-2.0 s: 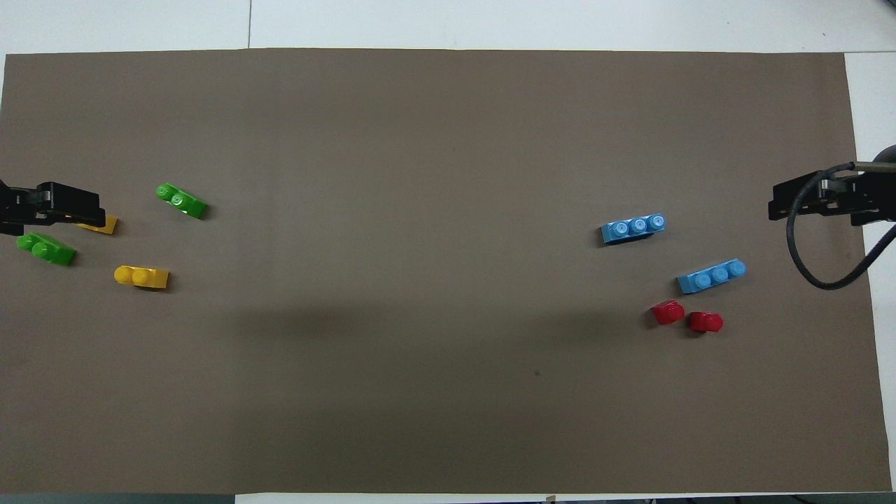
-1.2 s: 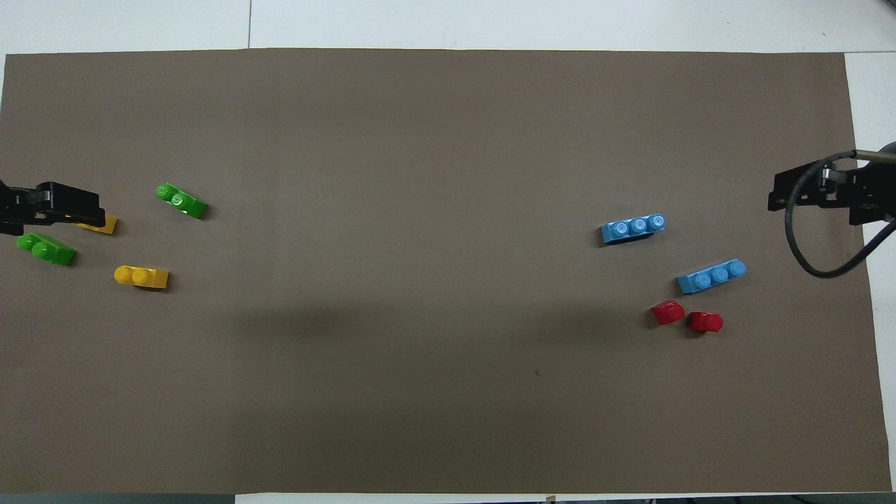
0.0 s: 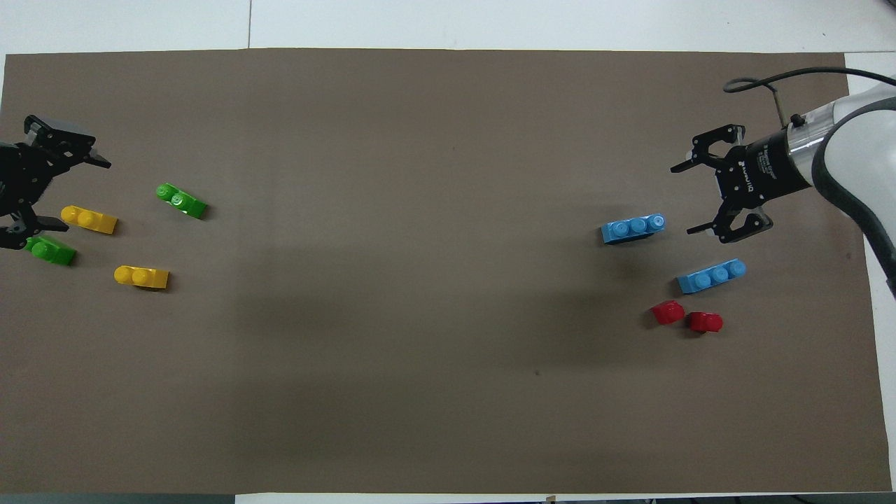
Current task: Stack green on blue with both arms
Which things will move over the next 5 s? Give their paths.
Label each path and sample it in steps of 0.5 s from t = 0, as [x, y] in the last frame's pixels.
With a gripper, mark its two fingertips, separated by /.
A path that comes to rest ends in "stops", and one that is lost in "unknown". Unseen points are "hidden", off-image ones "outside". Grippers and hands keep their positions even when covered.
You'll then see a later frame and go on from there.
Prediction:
green brick: [182, 202] [182, 202] [182, 202] [182, 202] [182, 202] [182, 202] [182, 196] [168, 190] [156, 196] [228, 201] [317, 225]
long blue brick: [633, 228] [633, 228] [633, 228] [633, 228] [633, 228] [636, 220] [608, 207] [486, 207] [418, 245] [404, 262] [405, 266]
robot's left gripper: [97, 162]/[57, 221] [118, 147]/[93, 204] [147, 154]/[126, 204] [169, 158]/[145, 203] [180, 166]/[158, 209] [183, 170]/[161, 213] [179, 181]/[169, 199] [166, 176]/[157, 192] [150, 183]/[142, 203] [218, 191]/[216, 212] [315, 211]/[316, 231]
robot's right gripper: [690, 227]/[675, 171] [672, 247]/[651, 199] [661, 246]/[642, 200] [658, 251]/[638, 206] [664, 248]/[650, 206] [661, 220]/[655, 203] [640, 210]/[633, 191] [515, 213]/[511, 192] [447, 253]/[445, 233] [430, 270]/[428, 251] [434, 272]/[432, 255]

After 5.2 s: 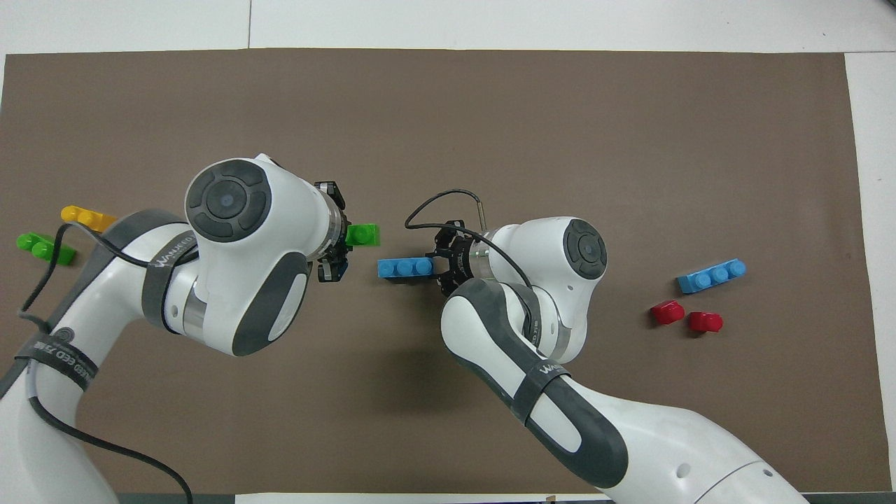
green brick: [356, 235] [384, 260] [388, 265] stops
robot's left gripper: [344, 224]/[345, 244] [374, 251]/[375, 270] [376, 255]/[377, 274] [384, 257]/[385, 275] [364, 227]/[362, 275] [268, 179]/[258, 236] [196, 161]/[163, 211] [152, 172]/[92, 200] [128, 193]/[57, 202] [123, 200]/[49, 208] [123, 200]/[49, 208]
robot's right gripper: [432, 274]/[430, 256] [432, 275]/[430, 257] [433, 275]/[430, 257] [433, 275]/[431, 257] [441, 281]/[437, 243] [528, 252]/[516, 201] [694, 244]/[655, 199] [786, 251]/[720, 232] [817, 237]/[743, 231] [824, 237]/[749, 235] [829, 238]/[753, 239]

